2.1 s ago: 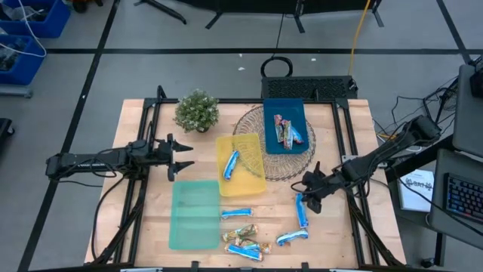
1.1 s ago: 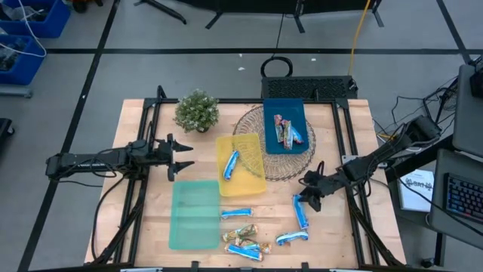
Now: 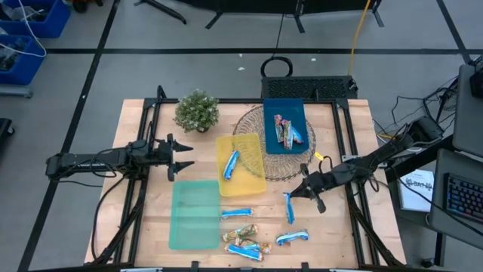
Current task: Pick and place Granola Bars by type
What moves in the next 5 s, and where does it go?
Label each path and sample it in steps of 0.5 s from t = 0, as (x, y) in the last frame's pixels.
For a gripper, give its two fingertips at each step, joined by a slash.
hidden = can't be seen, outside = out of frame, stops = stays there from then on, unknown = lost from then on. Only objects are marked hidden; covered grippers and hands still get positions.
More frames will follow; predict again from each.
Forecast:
blue wrapped granola bar: (289, 208) (278, 198) (266, 188) (261, 184) (261, 183) (260, 182) (259, 180) (257, 179) (255, 175) (254, 170) (254, 170)
robot's left gripper: (193, 149)/(194, 162) (193, 149)/(194, 162) (193, 146)/(194, 158) (191, 140)/(192, 153) (189, 136)/(192, 148) (189, 133)/(192, 143) (191, 127)/(194, 130) (202, 136)/(203, 137) (201, 132)/(202, 133) (234, 153)/(234, 154) (246, 158)/(246, 161)
robot's right gripper: (289, 196)/(289, 196) (291, 184)/(291, 184) (268, 177)/(268, 177) (262, 170)/(262, 170) (262, 170)/(262, 170) (262, 170)/(262, 170) (262, 170)/(262, 170) (260, 168)/(260, 168) (258, 169)/(258, 169) (256, 160)/(256, 160) (256, 159)/(256, 159)

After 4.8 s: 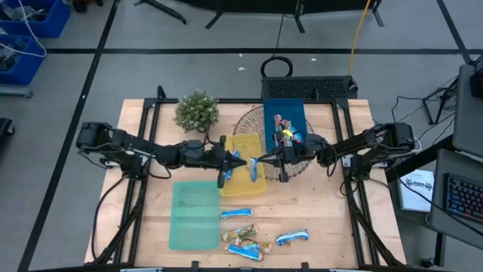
blue wrapped granola bar: (254, 170) (254, 169) (254, 169) (255, 169) (255, 169) (255, 170) (254, 169) (254, 169) (250, 166) (242, 161) (239, 163)
robot's left gripper: (245, 161)/(245, 162) (246, 154)/(246, 163) (248, 152)/(249, 162) (249, 151)/(251, 161) (255, 152)/(257, 161) (256, 159)/(256, 160) (256, 160)/(256, 161) (255, 159)/(256, 160) (253, 157)/(253, 158) (238, 148)/(238, 149) (235, 149)/(235, 149)
robot's right gripper: (256, 159)/(256, 159) (256, 159)/(256, 159) (256, 159)/(256, 159) (256, 158)/(256, 158) (256, 159)/(256, 159) (256, 159)/(256, 159) (256, 160)/(256, 158) (258, 160)/(257, 151) (277, 156)/(278, 145) (286, 157)/(286, 147) (286, 157)/(286, 147)

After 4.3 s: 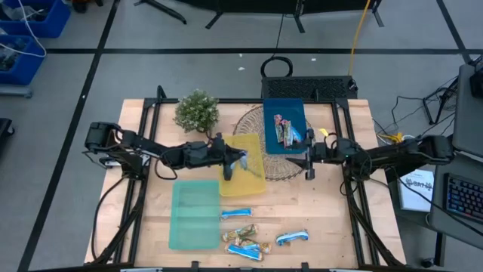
blue wrapped granola bar: (292, 237) (292, 237) (292, 237) (292, 237) (292, 237) (292, 237) (292, 237) (292, 237) (291, 236) (288, 224) (287, 200)
robot's left gripper: (244, 152)/(245, 153) (235, 148)/(235, 149) (236, 152)/(236, 152) (236, 151)/(238, 154) (236, 146)/(238, 151) (238, 165)/(238, 172) (237, 159)/(238, 166) stops
robot's right gripper: (286, 157)/(286, 147) (286, 157)/(286, 147) (286, 157)/(286, 147) (286, 157)/(286, 147) (286, 158)/(286, 148) (289, 177)/(286, 166) (290, 214)/(290, 213) (291, 235)/(291, 235) (294, 243)/(294, 243) (290, 227)/(290, 227) (286, 202)/(286, 202)

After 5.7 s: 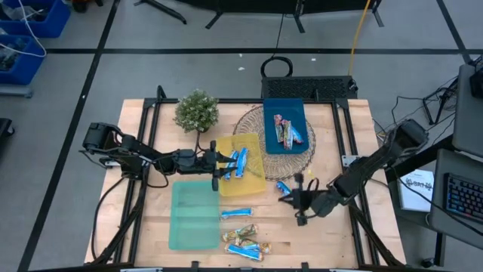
blue wrapped granola bar: (288, 193) (288, 193) (288, 193) (288, 193) (289, 193) (290, 192) (292, 187) (294, 180) (295, 172) (292, 160) (287, 156)
robot's left gripper: (237, 161)/(237, 167) (237, 161)/(237, 167) (237, 160)/(237, 167) (237, 160)/(237, 167) (237, 161)/(237, 167) (236, 161)/(237, 168) (236, 161)/(237, 168) (236, 161)/(237, 167) (212, 147)/(214, 154) (202, 145)/(204, 151) (201, 139)/(203, 145)
robot's right gripper: (279, 200)/(279, 200) (298, 197)/(298, 197) (303, 203)/(305, 198) (295, 202)/(299, 193) (297, 204)/(300, 197) (298, 201)/(298, 200) (298, 201)/(298, 200) (300, 193)/(301, 193) (304, 183)/(304, 182) (294, 176)/(294, 175) (289, 169)/(289, 169)

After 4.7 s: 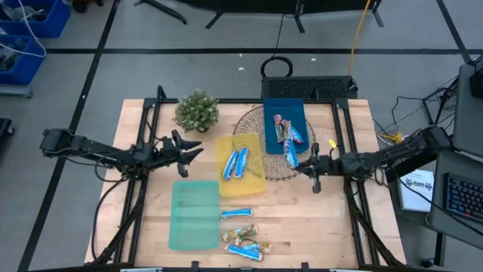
blue wrapped granola bar: (291, 154) (284, 156) (274, 152) (260, 147) (260, 150) (261, 152) (263, 152) (263, 152) (265, 153) stops
robot's left gripper: (202, 143)/(203, 149) (201, 138)/(203, 143) (203, 138)/(205, 144) (218, 140)/(219, 146) (228, 137)/(228, 143) (243, 142)/(243, 149) (246, 139)/(246, 146) (246, 138)/(246, 145) (252, 141)/(252, 148) (259, 146)/(258, 153) (262, 151)/(262, 151)
robot's right gripper: (292, 168)/(292, 168) (287, 169)/(287, 168) (275, 165)/(275, 165) (265, 158)/(264, 158) (267, 164)/(267, 164) stops

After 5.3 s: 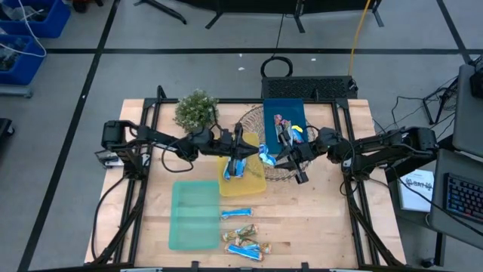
blue wrapped granola bar: (266, 156) (265, 158) (264, 160) (255, 161) (246, 160) stops
robot's left gripper: (260, 150)/(260, 151) (257, 152)/(257, 152) (257, 153)/(257, 153) (254, 150)/(254, 150) (253, 152)/(253, 152) (236, 152)/(236, 152) (202, 147)/(202, 147) (194, 149)/(194, 149) (194, 153)/(194, 153) stops
robot's right gripper: (270, 166)/(269, 163) (270, 169)/(267, 161) (268, 169)/(264, 156) (268, 172)/(263, 159) (268, 173)/(264, 159) (278, 170)/(273, 156) (285, 170)/(281, 157) (289, 170)/(285, 157) (297, 170)/(293, 158) (299, 184)/(294, 174) (277, 214)/(276, 212)

